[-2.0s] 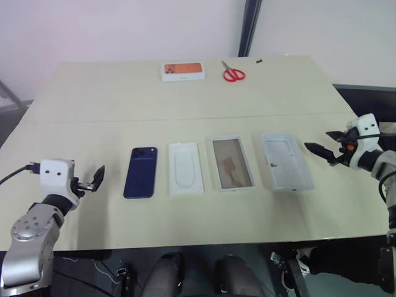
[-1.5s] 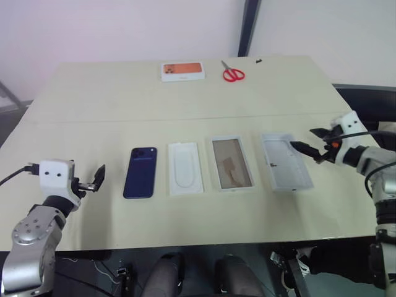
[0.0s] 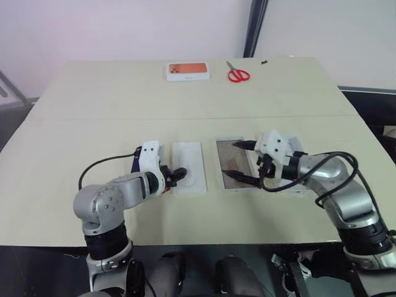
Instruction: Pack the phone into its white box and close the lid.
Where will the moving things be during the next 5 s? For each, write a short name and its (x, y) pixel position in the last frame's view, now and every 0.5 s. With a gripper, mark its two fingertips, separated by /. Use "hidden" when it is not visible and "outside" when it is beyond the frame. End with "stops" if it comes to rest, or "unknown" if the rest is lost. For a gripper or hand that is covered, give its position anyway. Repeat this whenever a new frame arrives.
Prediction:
white insert tray: (189, 168) (184, 155) (180, 142) (175, 135) (176, 131) (186, 150) (195, 160) (196, 167) stops
white box base with brown interior: (233, 163) (233, 163) (233, 163) (224, 166) (197, 166) (197, 167) (197, 167) (197, 167) (194, 169) stops
left gripper: (187, 170)/(177, 176) (175, 157)/(177, 166) (170, 145)/(170, 153) (165, 137)/(164, 145) (166, 133)/(164, 141) (175, 151)/(173, 159) (185, 159)/(183, 168) (188, 159)/(178, 168) (155, 170)/(135, 160) (155, 194)/(136, 180) (158, 197)/(139, 182)
right gripper: (222, 171)/(231, 144) (231, 178)/(240, 150) (232, 197)/(234, 178) (219, 194)/(220, 190) (195, 191)/(197, 184) (206, 180)/(207, 162) (210, 179)/(212, 162) (208, 176)/(210, 161) (192, 157)/(193, 155) (185, 166)/(186, 163) (189, 162)/(191, 160)

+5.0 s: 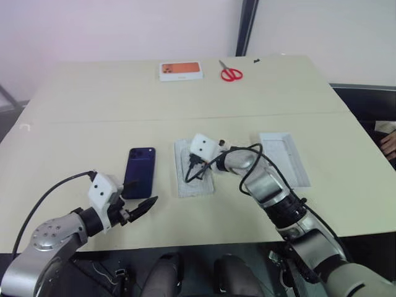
dark blue phone: (141, 173) (141, 173) (141, 173) (141, 173) (141, 173) (141, 173) (145, 172) (151, 170) (149, 170) (147, 168) (147, 165)
white insert tray: (193, 168) (195, 168) (195, 168) (195, 168) (195, 168) (195, 168) (197, 168) (199, 168) stops
left gripper: (158, 197)/(139, 182) (159, 200)/(142, 184) (151, 195)/(132, 180) (136, 186)/(114, 177) (134, 180)/(115, 176) (139, 171)/(126, 176) (152, 169)/(141, 175) (157, 167)/(151, 173) (154, 168)/(150, 173) (150, 170)/(148, 173) (149, 168)/(147, 172)
right gripper: (189, 162)/(191, 160) (185, 163)/(186, 160) (193, 166)/(194, 165) (184, 166)/(185, 164) (171, 168)/(172, 166) (153, 173)/(153, 170) (158, 173)/(158, 170) (162, 173)/(163, 170) (162, 173)/(162, 170) (163, 171)/(164, 168) (171, 161)/(173, 159)

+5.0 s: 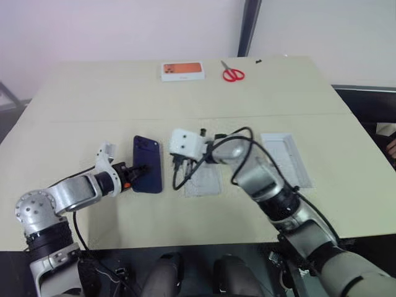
dark blue phone: (147, 165) (182, 156) (198, 163) (198, 165) (194, 166) (194, 166) (194, 166) (194, 166) (195, 166) (194, 167) (198, 167)
left gripper: (149, 168)/(147, 172) (186, 157)/(184, 162) (201, 164)/(198, 169) (206, 164)/(197, 171) (204, 159)/(189, 167) (179, 158)/(172, 163) (142, 163)/(140, 165) (149, 173)/(148, 174) (139, 181)/(139, 184) (151, 176)/(150, 179) (172, 172)/(171, 173)
right gripper: (171, 161)/(173, 159) (207, 155)/(208, 153) (223, 161)/(224, 159) (228, 161)/(229, 159) (228, 161)/(229, 160) (228, 161)/(229, 160) (229, 161)/(230, 160) (174, 157)/(175, 155) (175, 167)/(176, 165) (194, 160)/(195, 158) (220, 157)/(222, 155)

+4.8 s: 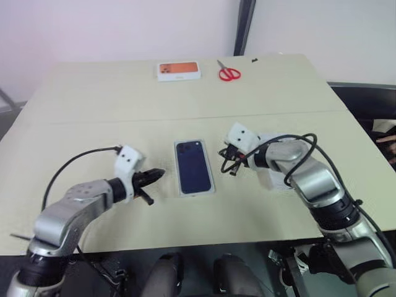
dark blue phone: (194, 167) (204, 168) (220, 171) (240, 178) stops
white insert tray: (194, 168) (204, 169) (220, 172) (240, 179) (240, 179) (240, 179) (240, 179) (240, 179) (240, 179) (240, 179) hidden
white box base with brown interior: (194, 168) (204, 169) (220, 173) (240, 179) stops
white box lid with blue phone picture: (286, 162) (286, 162) (286, 162) (286, 162) (286, 162) (289, 162) (291, 161) (252, 143) (212, 156) (215, 173) (232, 177)
left gripper: (165, 171)/(164, 173) (182, 173)/(181, 175) (203, 177)/(202, 179) (223, 183)/(222, 184) (223, 183)/(222, 185) (212, 169)/(211, 172) (207, 172)/(206, 175) (185, 163)/(184, 165) (175, 153)/(174, 156) (202, 161)/(201, 163) (228, 165)/(227, 168)
right gripper: (218, 153)/(220, 151) (224, 163)/(224, 161) (235, 173)/(236, 171) (256, 180)/(256, 178) (256, 181)/(257, 178) (261, 171)/(272, 164) (267, 166)/(275, 162) (241, 147)/(246, 147) (209, 154)/(213, 156) (219, 162)/(227, 161) (255, 161)/(257, 159)

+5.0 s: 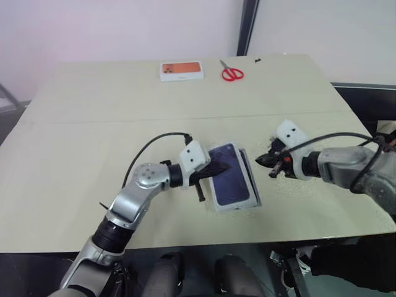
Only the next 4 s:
white box lid with blue phone picture: (232, 177) (233, 178) (236, 177) (241, 177) (243, 176) (244, 177) (245, 178) (244, 179) (241, 180)
left gripper: (228, 165)/(227, 168) (197, 176)/(196, 178) (210, 179)/(209, 181) (219, 177)/(218, 179) (222, 175)/(221, 177) (224, 176)/(223, 178) (220, 160)/(219, 162) (230, 160)/(229, 163) (203, 148)/(202, 150)
right gripper: (255, 161)/(257, 159) (252, 165)/(253, 163) (252, 167)/(253, 166) (256, 169)/(258, 167) (260, 170)/(261, 168) (261, 172)/(262, 170) (269, 171)/(270, 169) (258, 196)/(259, 194) (261, 156)/(262, 154)

